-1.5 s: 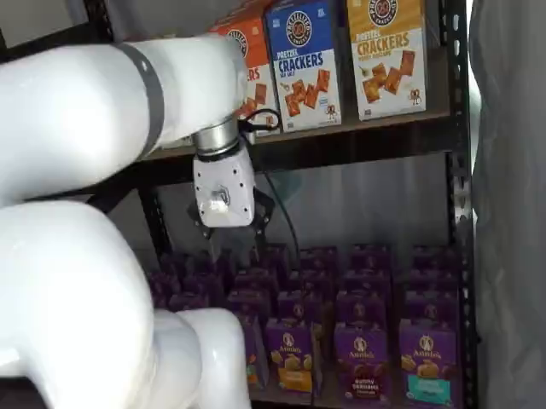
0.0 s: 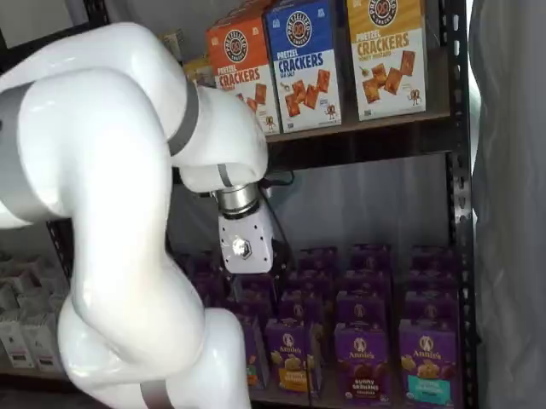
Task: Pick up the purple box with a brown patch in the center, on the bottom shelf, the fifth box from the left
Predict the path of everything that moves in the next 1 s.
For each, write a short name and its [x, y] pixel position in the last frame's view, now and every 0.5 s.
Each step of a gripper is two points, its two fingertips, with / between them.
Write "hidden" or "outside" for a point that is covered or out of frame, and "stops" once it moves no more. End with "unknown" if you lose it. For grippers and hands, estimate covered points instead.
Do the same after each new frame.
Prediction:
gripper: [242, 295]/[280, 294] [254, 310]/[290, 310] [268, 322]/[304, 322]

